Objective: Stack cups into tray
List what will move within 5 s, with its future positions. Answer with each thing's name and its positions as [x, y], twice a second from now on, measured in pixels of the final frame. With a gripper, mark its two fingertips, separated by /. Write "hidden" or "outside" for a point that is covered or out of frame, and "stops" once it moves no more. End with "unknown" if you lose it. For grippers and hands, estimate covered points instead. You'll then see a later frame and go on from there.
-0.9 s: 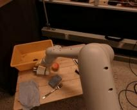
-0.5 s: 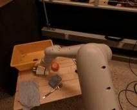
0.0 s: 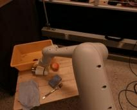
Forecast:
stacked white cups: [39, 71] [39, 71] [39, 71] [40, 70] [40, 70] [39, 66] [39, 56] [39, 45] [41, 44] [41, 47] [43, 51]
robot's right gripper: [34, 66]/[47, 70] [35, 68]/[47, 71] [40, 70]/[45, 72] [43, 70]/[46, 72] [42, 70]/[45, 71] [42, 67]/[45, 69] [41, 58]/[43, 60] [41, 47]/[44, 49] [44, 44]/[47, 47] [40, 44]/[48, 53] [40, 45]/[49, 55]

